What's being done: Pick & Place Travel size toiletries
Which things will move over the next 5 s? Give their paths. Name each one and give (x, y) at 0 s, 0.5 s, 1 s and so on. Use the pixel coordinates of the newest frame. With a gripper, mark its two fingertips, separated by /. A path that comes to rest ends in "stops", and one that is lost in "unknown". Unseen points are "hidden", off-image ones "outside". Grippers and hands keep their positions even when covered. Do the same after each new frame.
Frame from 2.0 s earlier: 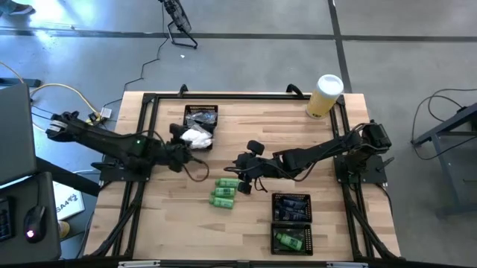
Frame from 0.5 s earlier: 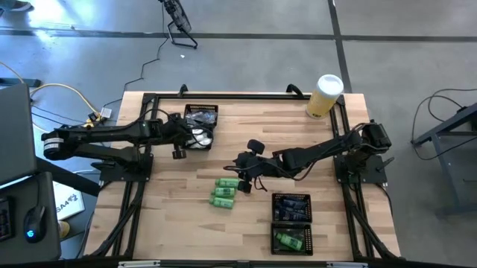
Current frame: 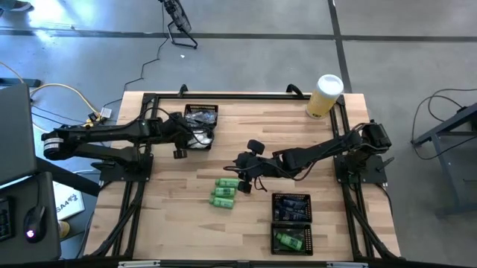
small green bottle: (227, 182) (227, 182) (227, 182) (227, 182) (227, 182) (227, 182) (227, 182) (228, 182) (230, 182) (234, 183) (239, 183)
robot's left gripper: (189, 131)/(190, 138) (193, 124)/(194, 131) (196, 145)/(196, 146) (199, 158)/(199, 158) (198, 170)/(198, 170) (201, 175)/(201, 175) (211, 176)/(211, 176) (213, 181)/(213, 181) (217, 183)/(217, 183) (221, 182)/(221, 182) (226, 185)/(226, 185)
robot's right gripper: (231, 168)/(233, 162) (231, 169)/(233, 163) (231, 170)/(233, 163) (228, 170)/(229, 164) (226, 168)/(226, 168) (226, 176)/(226, 176) (233, 171)/(233, 171) stops

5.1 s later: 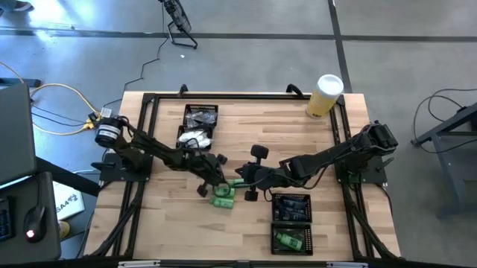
robot's left gripper: (226, 183)/(226, 183) (224, 182)/(224, 182) (218, 178)/(218, 178) (206, 171)/(206, 171) (204, 169)/(204, 169) (204, 166)/(204, 166) (199, 163)/(199, 163) stops
robot's right gripper: (236, 170)/(236, 170) (235, 169)/(235, 169) (232, 162)/(232, 162) (224, 159)/(224, 159) (228, 166)/(228, 166) (235, 180)/(236, 172) (237, 187)/(238, 176) (237, 190)/(237, 179) (237, 188)/(237, 180) (237, 188)/(237, 180) (242, 183)/(243, 175)

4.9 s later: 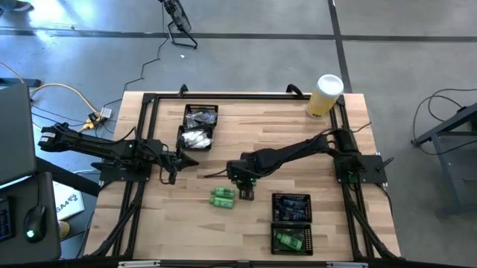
small green bottle: (244, 181) hidden hidden hidden hidden (289, 234) (291, 234) hidden (293, 234) stops
robot's left gripper: (199, 164)/(199, 164) (199, 164)/(199, 164) (199, 162)/(199, 162) (201, 155)/(201, 155) (201, 152)/(201, 152) (201, 150)/(201, 150) (201, 150)/(201, 150) (201, 151)/(201, 151) (200, 154)/(200, 154) (199, 166)/(199, 166) (200, 169)/(200, 169)
robot's right gripper: (240, 185)/(241, 178) (251, 187)/(252, 179) (261, 203)/(263, 195) (275, 220)/(280, 213) (289, 239)/(295, 232) (289, 239)/(296, 232) (286, 237)/(293, 231) (264, 222)/(266, 215) (243, 189)/(244, 183) (238, 170)/(240, 165) (239, 164)/(239, 164)

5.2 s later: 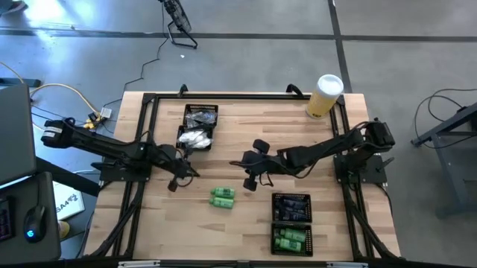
small green bottle: (223, 192) (223, 192) (223, 192) (227, 193) (233, 194) stops
robot's left gripper: (200, 175)/(200, 175) (206, 183)/(206, 183) (209, 192)/(209, 192) (212, 191)/(212, 191) (220, 195)/(220, 195) (219, 193)/(219, 193) (215, 188)/(215, 188) (214, 182)/(214, 182) (207, 173)/(207, 173) (192, 159)/(192, 159) (184, 153)/(184, 153)
robot's right gripper: (238, 164)/(238, 164) (236, 163)/(236, 163) (235, 162)/(235, 162) (234, 162)/(234, 162) (235, 163)/(235, 163) (235, 167)/(235, 167) (230, 167)/(230, 167) (234, 171)/(234, 171) (235, 177)/(235, 177) (231, 177)/(231, 177) (236, 187)/(236, 187)

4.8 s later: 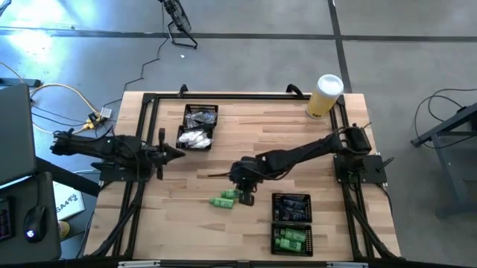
small green bottle: (233, 194) (233, 194) (233, 194) (233, 194) (233, 194) (233, 193) (233, 193) (234, 193) (246, 193) (266, 199) (279, 217)
robot's right gripper: (236, 187)/(236, 187) (236, 189)/(236, 186) (235, 196)/(236, 183) (235, 198)/(235, 186) (236, 197)/(237, 185) (236, 196)/(237, 184) (236, 195)/(237, 186) (237, 196)/(238, 188) (247, 197)/(247, 189) (269, 201)/(269, 192) (284, 221)/(285, 212)

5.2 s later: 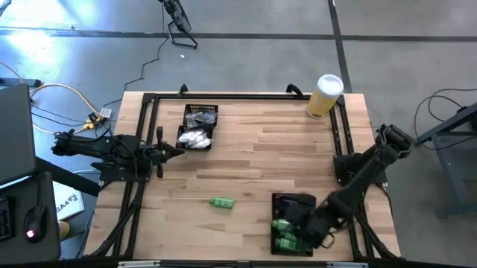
small green bottle: (284, 226) (293, 238) stops
robot's left gripper: (185, 152)/(185, 152) (185, 151)/(185, 151) (185, 151)/(185, 151) (184, 152)/(184, 152) (184, 153)/(184, 153) (184, 154)/(184, 154) (184, 154)/(184, 154) (184, 153)/(184, 153) (194, 161)/(194, 161) (204, 172)/(204, 172) (212, 186)/(211, 186)
robot's right gripper: (289, 231)/(290, 222) (297, 246)/(298, 236) (295, 248)/(297, 237) (284, 246)/(285, 233) (249, 213)/(250, 203) (236, 178)/(238, 171) (234, 174)/(236, 169) (235, 166)/(235, 166) (247, 158)/(247, 158) (259, 149)/(259, 149) (262, 147)/(262, 147)

